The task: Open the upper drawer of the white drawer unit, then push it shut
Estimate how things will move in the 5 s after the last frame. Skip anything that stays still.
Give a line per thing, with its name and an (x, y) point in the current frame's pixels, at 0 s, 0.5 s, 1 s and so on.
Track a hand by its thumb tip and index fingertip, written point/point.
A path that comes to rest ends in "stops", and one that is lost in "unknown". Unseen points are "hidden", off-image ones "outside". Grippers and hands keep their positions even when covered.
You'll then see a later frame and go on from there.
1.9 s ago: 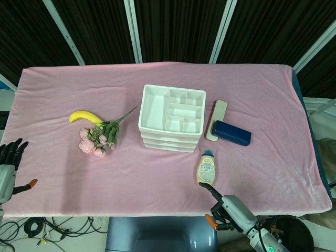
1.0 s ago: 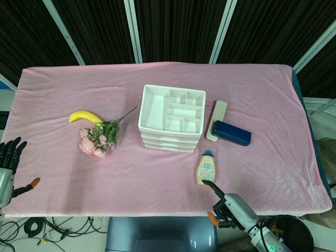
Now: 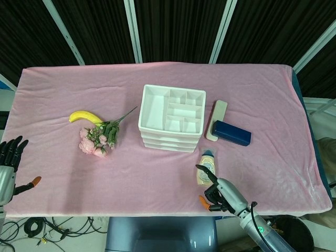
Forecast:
clear plastic drawer: (172, 118) (172, 118) (172, 118) (172, 118) (172, 118) (171, 118) (169, 122) stops
right robot hand: (200, 196)/(196, 165) (179, 179)/(179, 152) (164, 165)/(167, 141) (160, 157)/(164, 138) (159, 155)/(162, 138) (157, 154)/(159, 139) (155, 160)/(155, 145) (155, 168)/(156, 149) (159, 171)/(159, 147) (169, 165)/(167, 141) (175, 161)/(172, 143)

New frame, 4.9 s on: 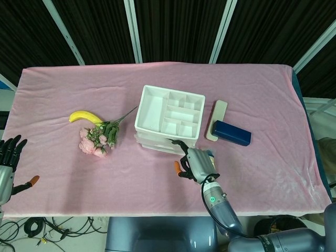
clear plastic drawer: (169, 124) (168, 127) (166, 135) stops
small green patterned packet: (171, 135) (170, 138) (168, 145) (168, 146) (168, 146) (168, 146) (168, 146) (168, 146) (168, 146) (168, 146) hidden
right robot hand: (175, 161)/(172, 142) (175, 162)/(171, 148) (172, 168)/(167, 155) (170, 175)/(165, 164) (171, 173)/(165, 159) (176, 164)/(170, 144) (178, 156)/(170, 136) (175, 151)/(163, 138) (173, 152)/(161, 142) (173, 151)/(162, 142) (169, 152)/(156, 143)

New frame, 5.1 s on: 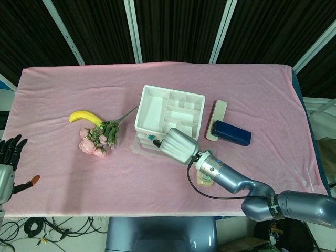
right robot hand: (167, 152)/(154, 143) (166, 151)/(153, 143) (166, 151)/(153, 143) (165, 151)/(153, 145) (165, 151)/(155, 148) (165, 151)/(159, 149) (164, 151)/(156, 149) (166, 150)/(158, 148) (187, 145)/(180, 141) (211, 149)/(204, 145) (233, 155)/(226, 151)

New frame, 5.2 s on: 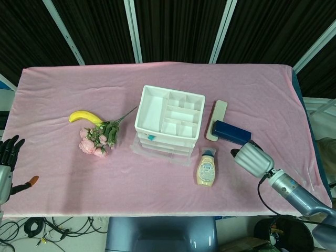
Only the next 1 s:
robot's right hand: (256, 159) (259, 164) (259, 165)

